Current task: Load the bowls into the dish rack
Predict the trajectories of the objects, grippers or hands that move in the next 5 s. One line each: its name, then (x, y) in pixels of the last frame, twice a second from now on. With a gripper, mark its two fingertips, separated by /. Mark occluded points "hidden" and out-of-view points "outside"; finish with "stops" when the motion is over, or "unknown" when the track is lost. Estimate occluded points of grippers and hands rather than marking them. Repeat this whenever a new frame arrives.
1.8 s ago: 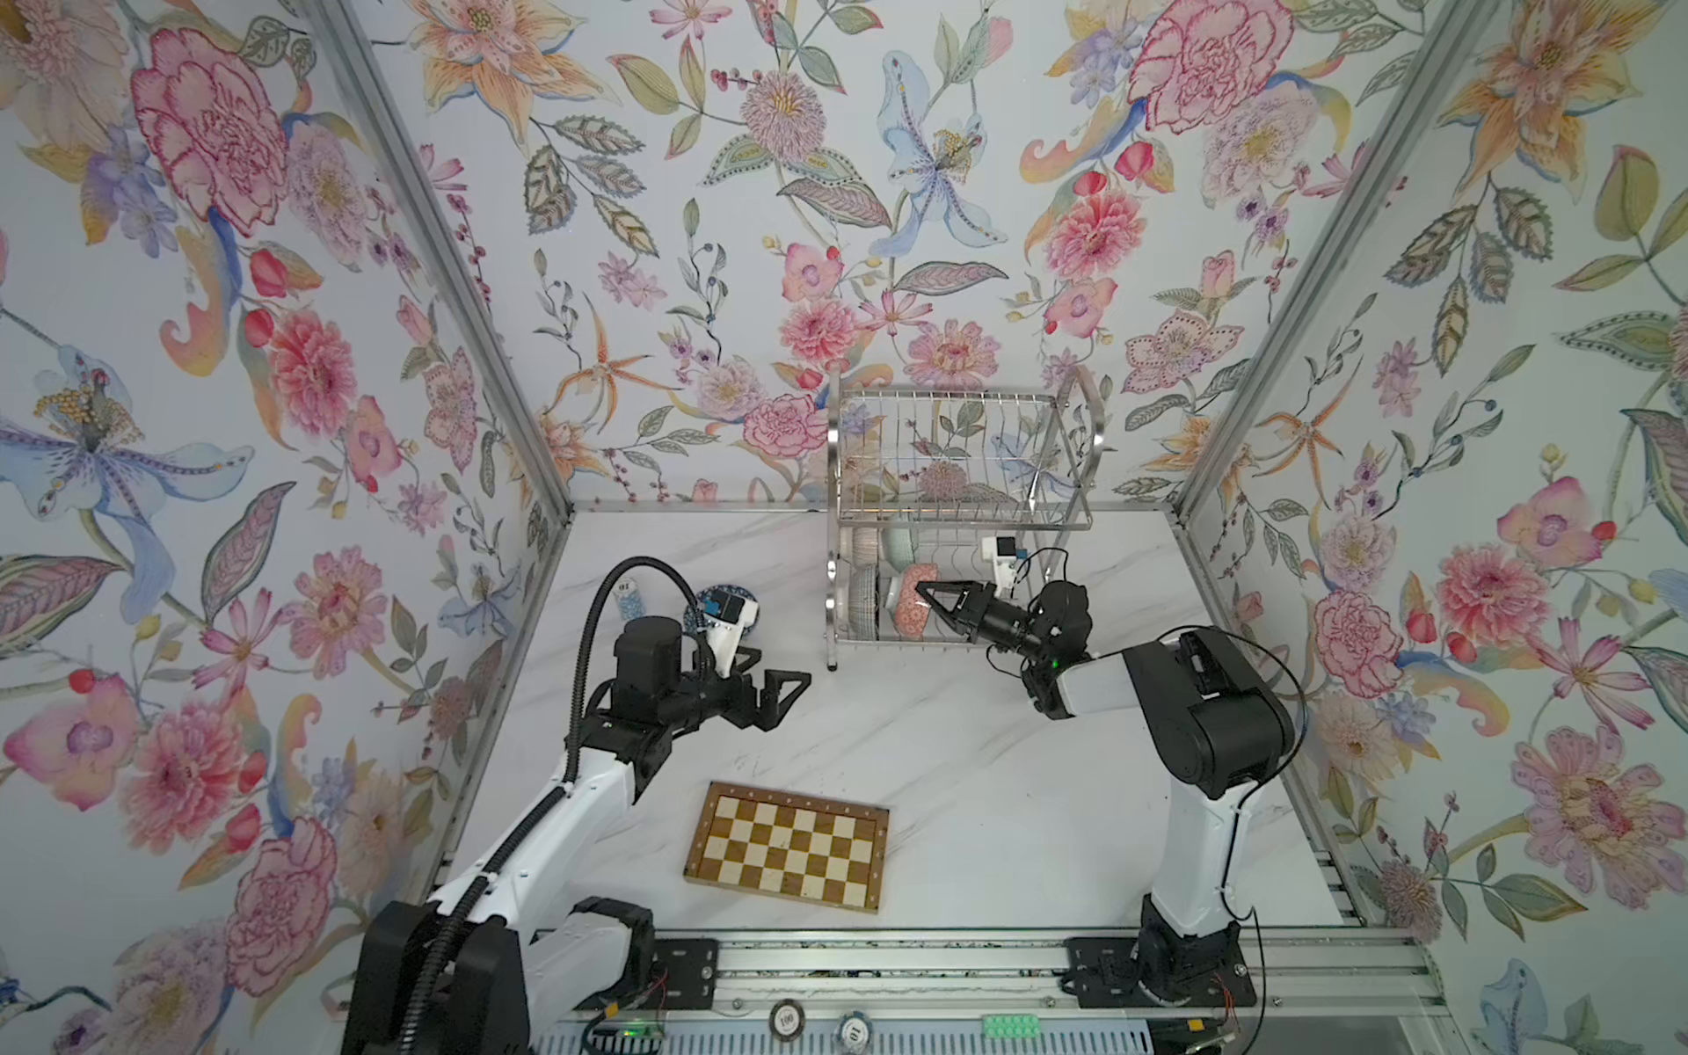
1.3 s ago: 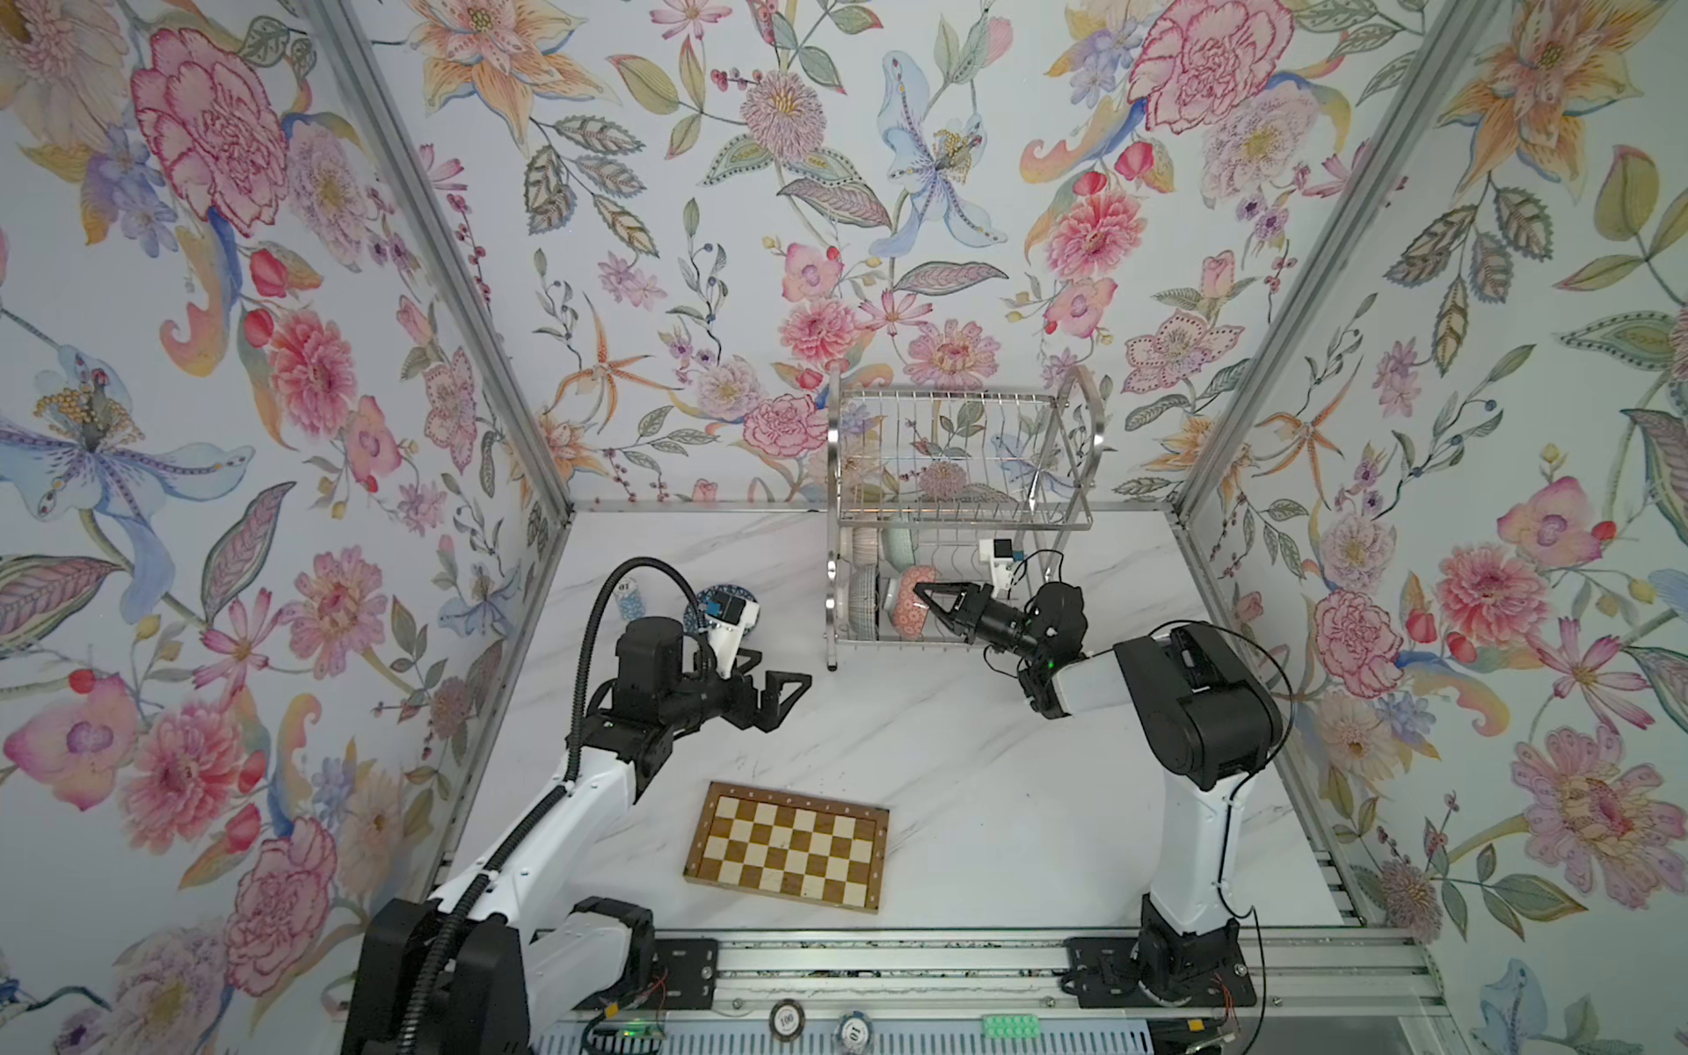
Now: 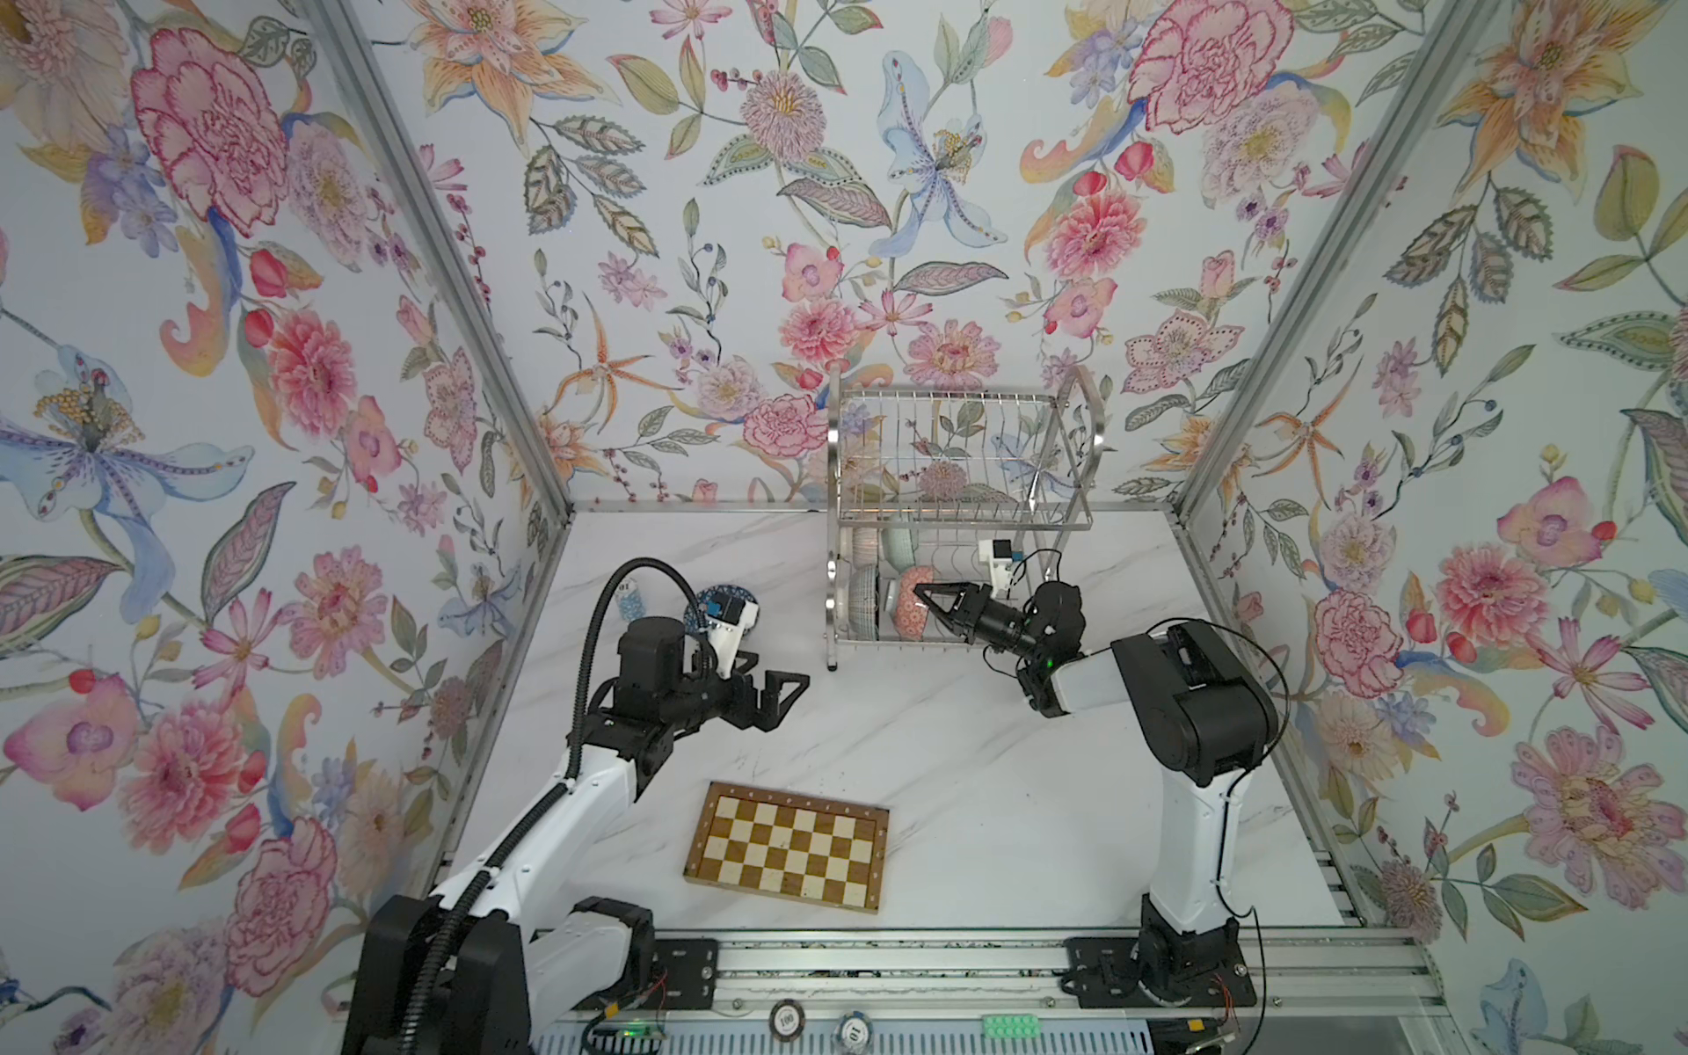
robot's left gripper: (759, 659)/(808, 682) (757, 660)/(806, 681) (746, 657)/(799, 676) (729, 653)/(787, 668) (693, 657)/(759, 665) (675, 644)/(741, 644) (669, 640)/(723, 630) (664, 639)/(703, 629) (678, 643)/(704, 636) (689, 638)/(699, 635) (698, 638)/(704, 636)
robot's right gripper: (918, 588)/(918, 589) (917, 586)/(918, 588) (921, 578)/(923, 581) (929, 587)/(931, 590) (938, 599)/(942, 601) (941, 616)/(949, 614) (934, 647)/(948, 640) (934, 655)/(951, 644) (946, 655)/(966, 642) stops

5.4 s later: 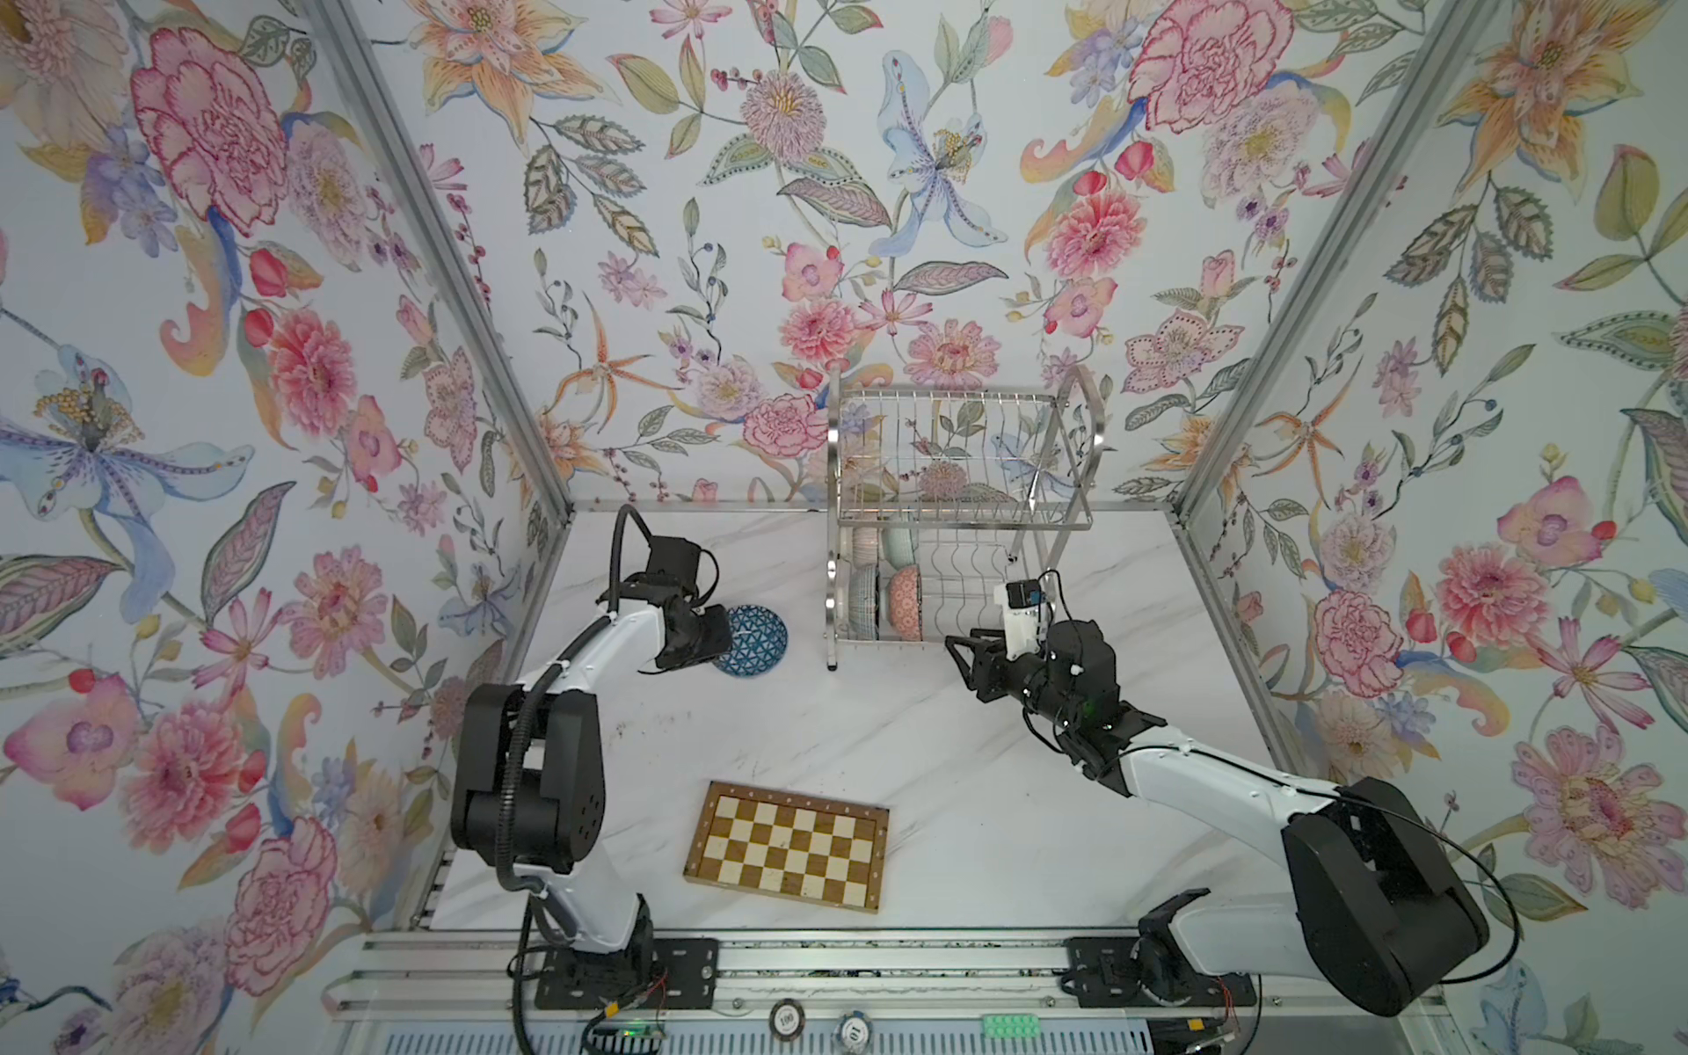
patterned bowl with blue interior: (749, 641) (815, 684) (881, 727) (936, 737) (945, 745) (947, 746) (947, 746) (947, 746) (947, 746) (947, 746) hidden
robot's left gripper: (712, 649)/(717, 648) (767, 697)/(773, 697) (849, 723)/(855, 725) (910, 722)/(915, 725) (914, 727)/(920, 730) (913, 722)/(927, 730) (891, 699)/(934, 721) (828, 679)/(890, 707) (741, 666)/(802, 676) (689, 639)/(750, 629) (671, 644)/(733, 631)
robot's right gripper: (947, 639)/(968, 632) (942, 619)/(963, 615) (1008, 600)/(1030, 603) (1050, 622)/(1074, 628) (1059, 634)/(1085, 641) (1056, 643)/(1083, 648) (1050, 646)/(1080, 651) (998, 655)/(1034, 652) (917, 702)/(946, 679) (914, 761)/(931, 734) (926, 790)/(937, 764)

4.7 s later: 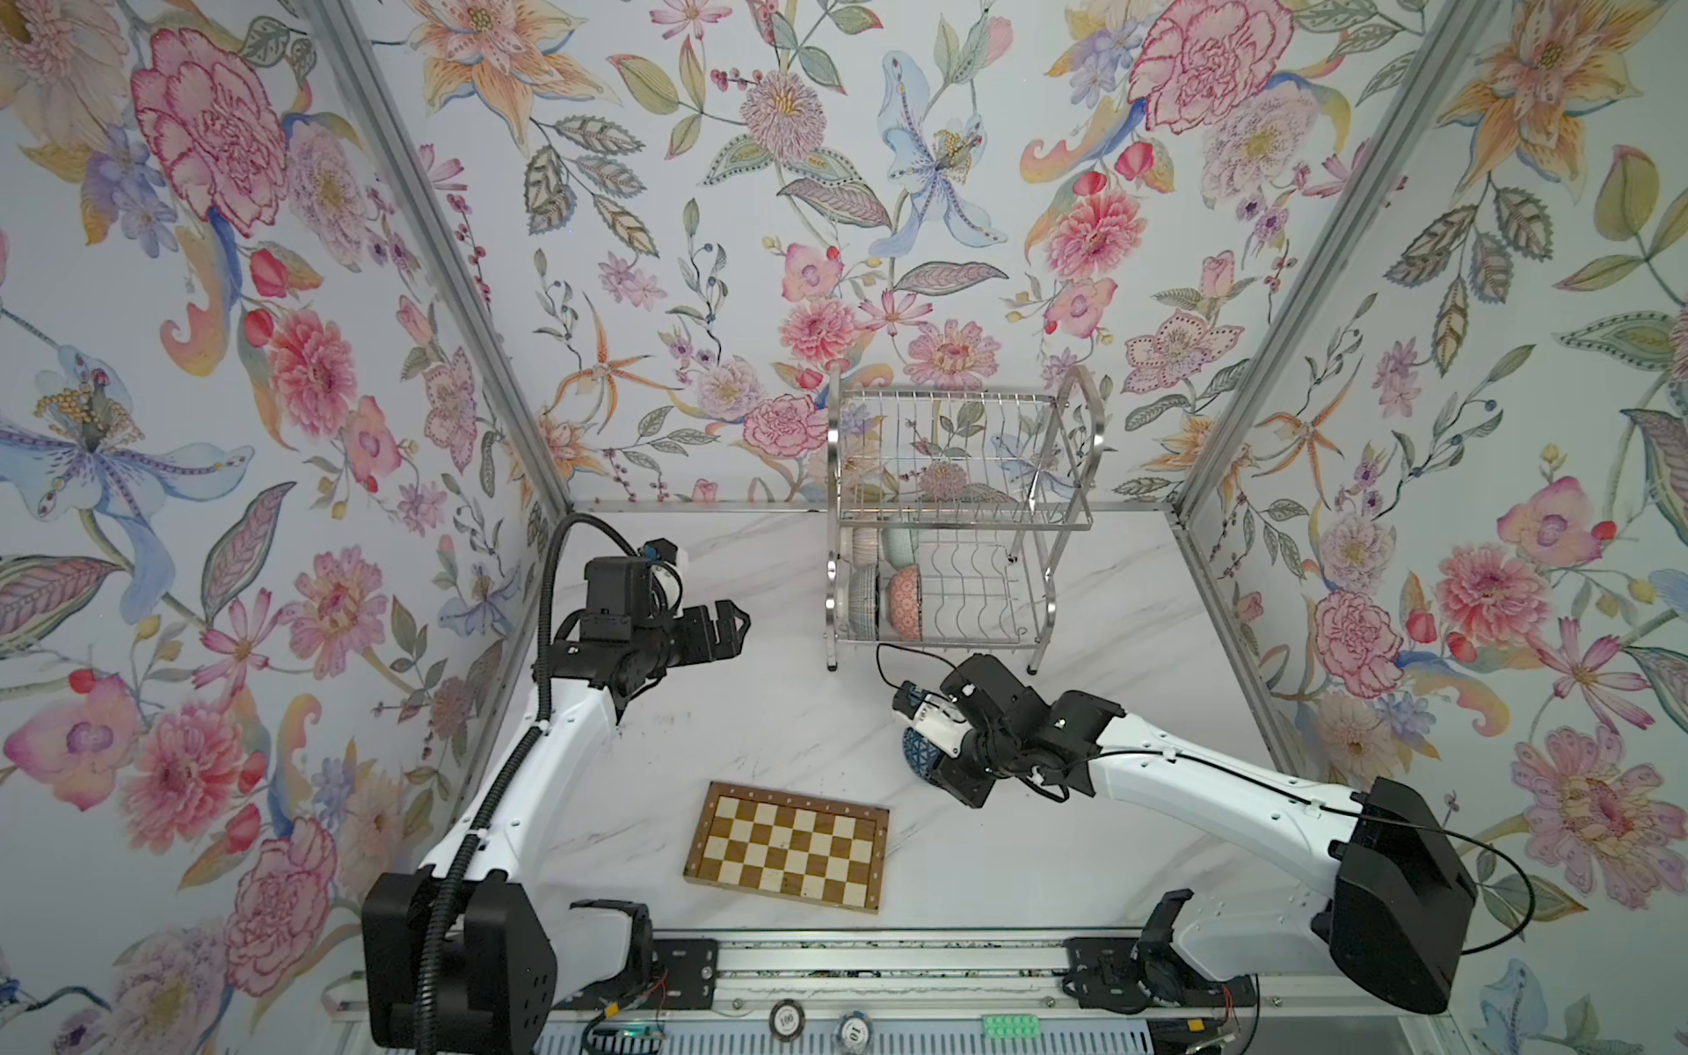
patterned bowl with blue interior: (947, 746) hidden (947, 746) (947, 746) (947, 746) (947, 744) hidden (955, 704) (961, 670) (963, 647) (964, 627)
robot's left gripper: (685, 630)/(746, 620) (666, 645)/(729, 631) (660, 646)/(724, 632) (661, 648)/(725, 635) (691, 649)/(750, 646) (713, 645)/(769, 648) (748, 649)/(798, 663) (757, 653)/(806, 673) stops
robot's right gripper: (924, 776)/(939, 750) (926, 796)/(936, 770) (919, 794)/(926, 773) (920, 793)/(924, 777) (923, 790)/(926, 782) (924, 787)/(924, 785) (926, 764)/(927, 762) (925, 722)/(927, 720) (935, 685)/(936, 683) (940, 651)/(941, 650) (937, 621)/(938, 621)

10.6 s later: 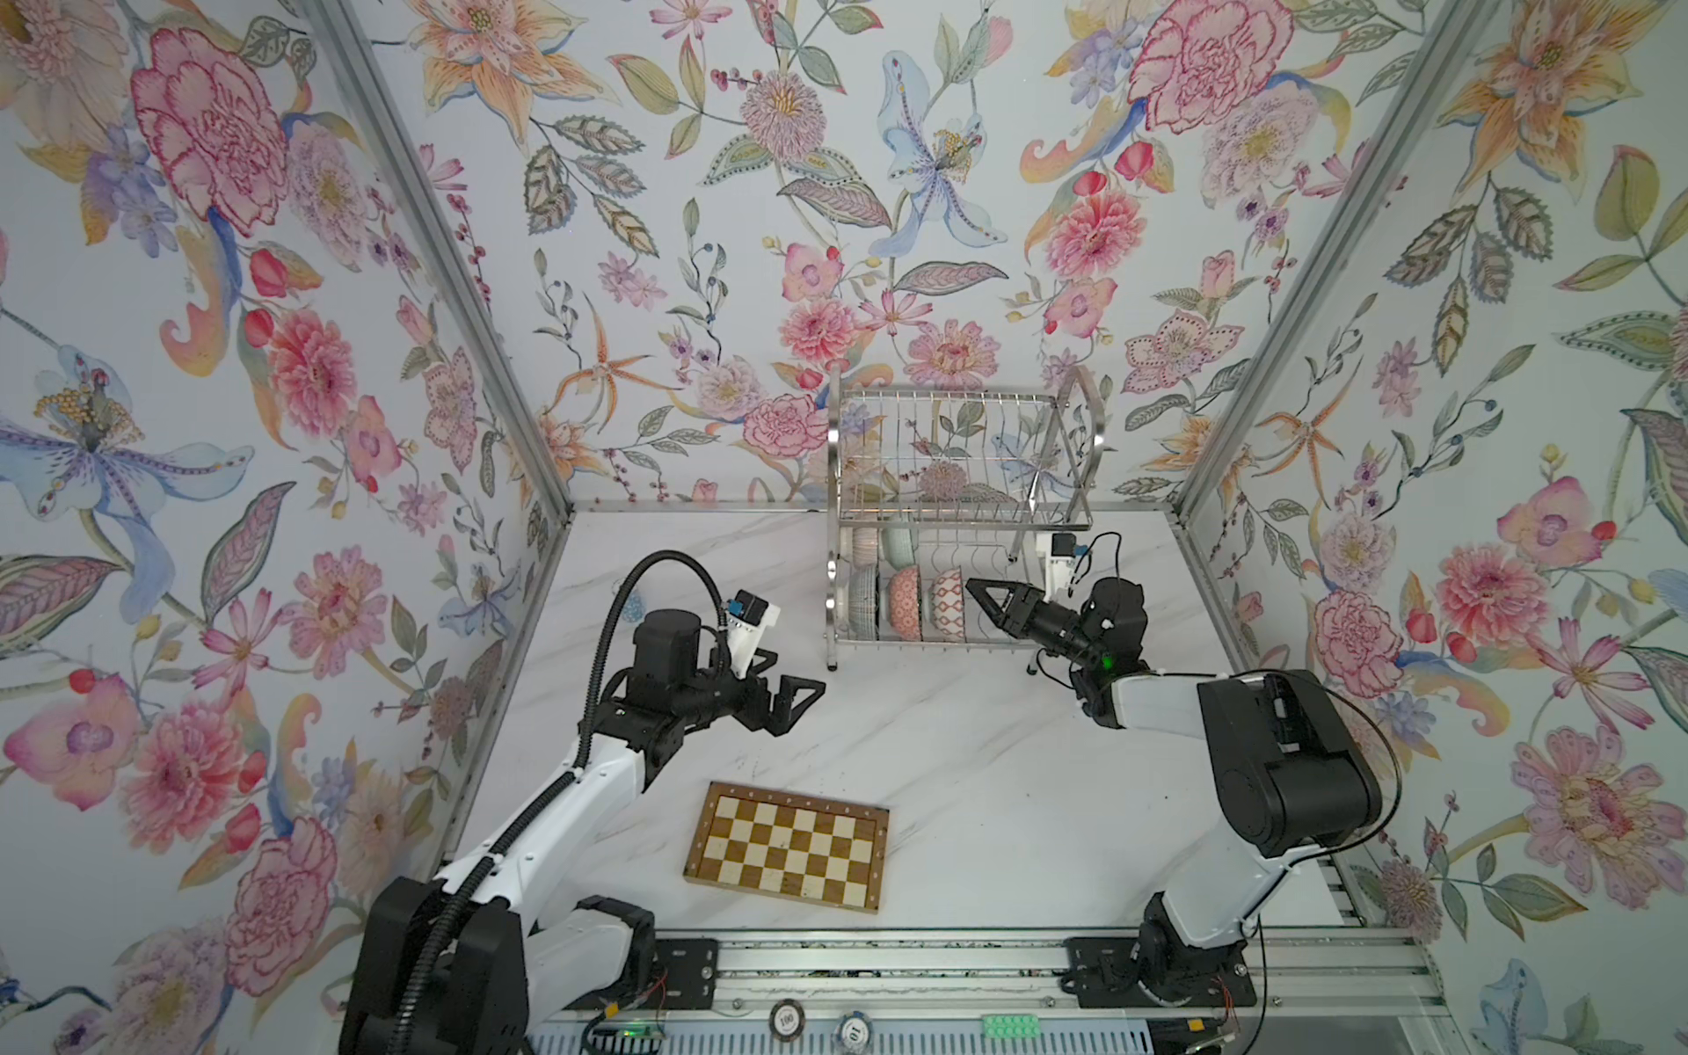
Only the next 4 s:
robot's left gripper: (778, 659)/(824, 689) (779, 659)/(825, 689) (768, 648)/(818, 678) (723, 608)/(787, 632) (650, 610)/(725, 615) (600, 653)/(670, 638) stops
robot's right gripper: (970, 583)/(978, 583) (979, 594)/(989, 590) (1025, 594)/(1053, 584) (1074, 594)/(1139, 589) (1104, 631)/(1177, 639) (1121, 655)/(1187, 674) (1120, 638)/(1184, 655) stops

